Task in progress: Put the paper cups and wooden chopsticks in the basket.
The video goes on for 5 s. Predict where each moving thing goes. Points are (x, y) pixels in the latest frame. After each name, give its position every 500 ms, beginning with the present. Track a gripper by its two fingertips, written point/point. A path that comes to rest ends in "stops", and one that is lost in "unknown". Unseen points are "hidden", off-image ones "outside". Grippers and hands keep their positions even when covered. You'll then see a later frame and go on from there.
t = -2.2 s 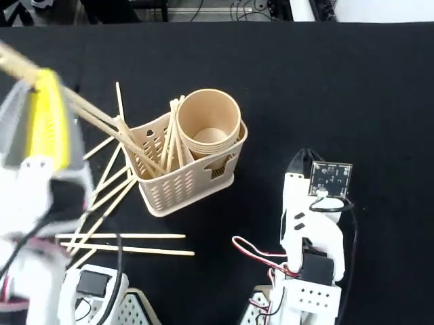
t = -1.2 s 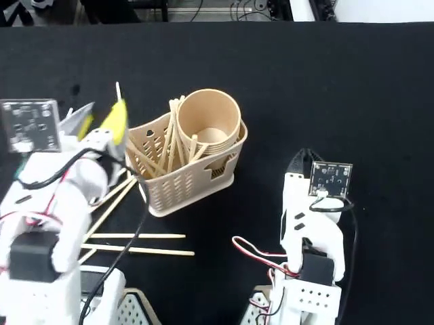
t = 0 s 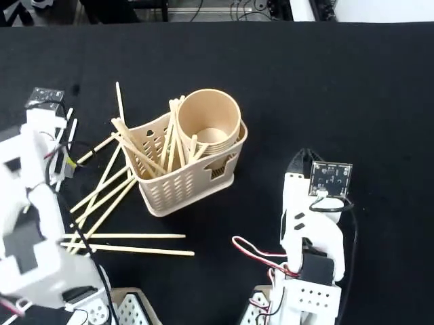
wooden chopstick: (68, 170) (62, 162) (50, 156) (42, 165) hidden hidden (106, 120) (156, 148) (165, 146) stops
wooden chopstick: (62, 173) (56, 175) (43, 179) (28, 164) (53, 164) hidden hidden (75, 177) stops
left gripper: (52, 162)/(75, 165) (58, 158)/(69, 158) (49, 152)/(58, 152) (30, 147)/(39, 147) (7, 133)/(11, 132) (38, 122)/(42, 120) (100, 118)/(113, 114) (109, 142)/(145, 144) (76, 148)/(102, 149) (76, 141)/(99, 142) (79, 137)/(97, 136)

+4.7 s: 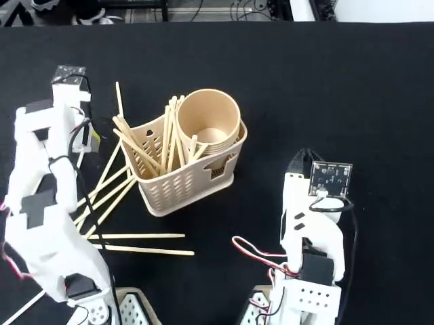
wooden chopstick: (75, 177) (73, 174) (56, 169) (57, 156) (70, 145) (66, 143) (100, 125) (124, 138) (138, 145) stops
left gripper: (76, 139)/(98, 139) (80, 136)/(93, 136) (65, 129)/(73, 129) (59, 114)/(67, 114) (48, 115)/(59, 111) (19, 133)/(37, 124) (64, 93)/(75, 89) (74, 126)/(103, 124) (72, 163)/(107, 165) (47, 173)/(76, 178) (39, 153)/(63, 158)

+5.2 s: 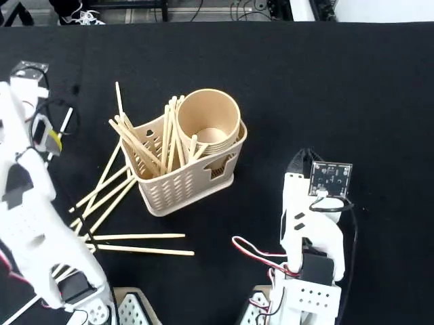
wooden chopstick: (50, 157) (50, 156) (33, 155) hidden hidden hidden (62, 124) (104, 136) (142, 142) (148, 146) (148, 146)
left gripper: (41, 144)/(61, 148) (53, 133)/(64, 135) (36, 128)/(44, 128) (15, 126)/(23, 126) (4, 125)/(12, 124) (19, 122)/(30, 118) (40, 118)/(56, 111) (86, 127)/(105, 122) (114, 145)/(141, 145) (95, 179)/(124, 183) (88, 204)/(109, 214)

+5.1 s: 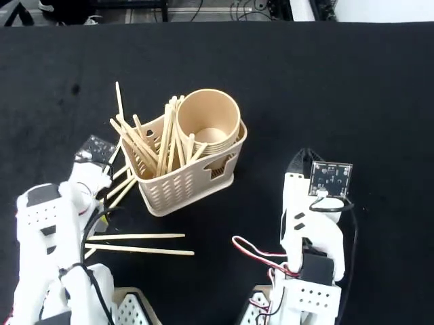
wooden chopstick: (188, 158) (188, 158) (188, 158) (188, 158) (188, 158) (188, 158) (185, 159) (172, 159) stops
wooden chopstick: (148, 146) (148, 146) (148, 146) (148, 146) (148, 146) (148, 146) (150, 144) (158, 149) stops
wooden chopstick: (111, 180) (106, 173) (71, 157) (71, 157) hidden hidden (71, 157) (71, 157) (71, 157) (71, 157) hidden
wooden chopstick: (113, 193) (106, 179) (94, 154) (28, 116) (38, 90) (68, 66) (84, 82) (125, 125) (129, 120) stops
wooden chopstick: (102, 219) (92, 204) (81, 183) (37, 152) (57, 127) (94, 103) (115, 126) (146, 173) stops
left gripper: (87, 209)/(106, 221) (87, 203)/(95, 207) (73, 193)/(81, 196) (36, 159)/(44, 157) (56, 130)/(66, 126) (91, 102)/(103, 97) (104, 116)/(119, 112) (111, 128)/(142, 126) (56, 146)/(83, 132) (31, 116)/(58, 97) (58, 76)/(82, 64)

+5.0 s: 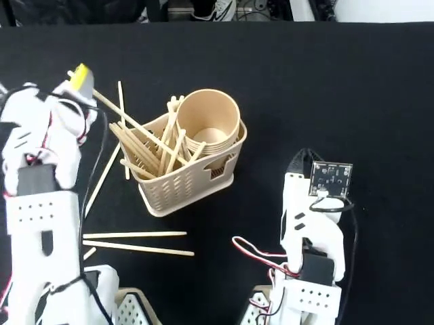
wooden chopstick: hidden hidden hidden hidden hidden (70, 157) (67, 156) (63, 156) (73, 145) (85, 132) (98, 118)
wooden chopstick: (129, 119) (129, 127) (129, 134) (132, 139) (135, 143) (138, 147) stops
left gripper: (58, 76)/(82, 64) (74, 71)/(90, 64) (90, 67)/(99, 64) (84, 84)/(95, 83) (72, 106)/(88, 107) (62, 124)/(82, 126) (62, 124)/(77, 125) (62, 123)/(72, 123) (65, 119)/(75, 117) (69, 114)/(81, 110) (73, 108)/(87, 102)

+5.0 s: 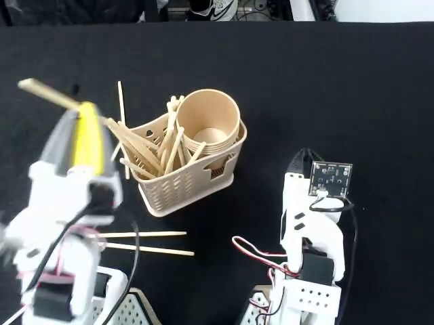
wooden chopstick: (161, 152) (161, 152) (161, 152) (161, 145) (159, 142) (159, 139) (161, 145) stops
wooden chopstick: (98, 118) (139, 154) (141, 159) (141, 159) (139, 155) (138, 152) (140, 159) stops
wooden chopstick: (123, 131) (123, 131) (123, 131) (123, 131) (123, 131) (113, 134) (106, 124) (84, 96) (49, 107) (82, 132) (138, 154)
left gripper: (73, 108)/(87, 102) (106, 122)/(139, 118) (73, 102)/(105, 108) (95, 114)/(118, 114) (114, 118)/(133, 118) (108, 125)/(117, 125) (101, 115)/(109, 115) (84, 102)/(92, 99) (45, 110)/(56, 106) (77, 126)/(96, 125) (136, 138)/(166, 141)

